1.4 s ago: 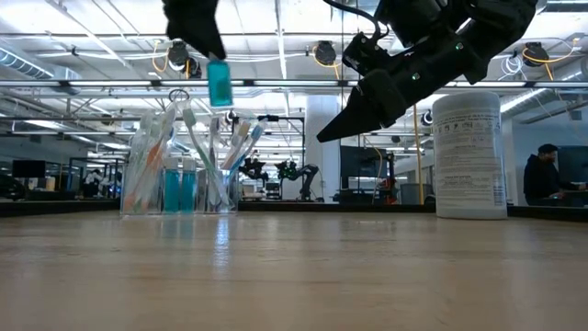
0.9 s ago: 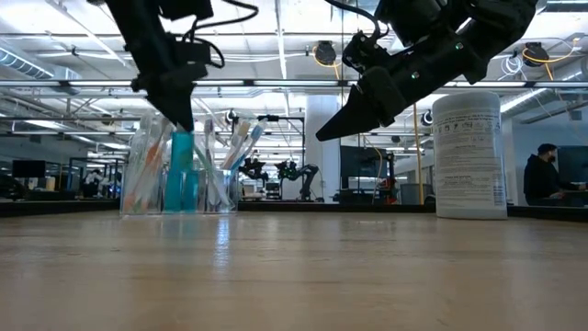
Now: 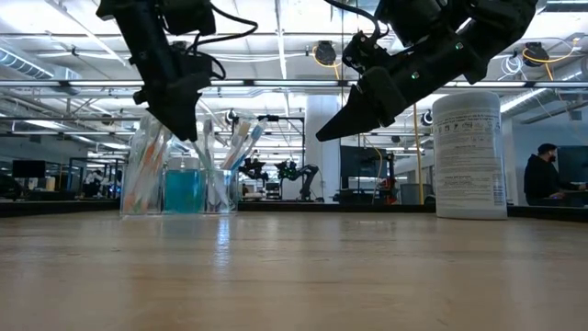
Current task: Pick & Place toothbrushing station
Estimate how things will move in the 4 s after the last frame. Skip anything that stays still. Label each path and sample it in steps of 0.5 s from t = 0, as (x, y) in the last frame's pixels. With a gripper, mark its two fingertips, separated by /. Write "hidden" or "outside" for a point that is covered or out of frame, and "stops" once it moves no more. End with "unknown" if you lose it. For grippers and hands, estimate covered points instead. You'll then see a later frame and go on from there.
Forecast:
robot's left gripper: (187, 141)/(196, 141) (182, 72)/(184, 71) (153, 23)/(153, 22) (151, 9)/(151, 9) (138, 33)/(138, 32) (139, 62)/(138, 61) stops
robot's right gripper: (319, 136)/(321, 136) (339, 84)/(338, 88) (406, 32)/(405, 32) (467, 25)/(467, 25) (490, 57)/(490, 57) (483, 89)/(483, 89) stops

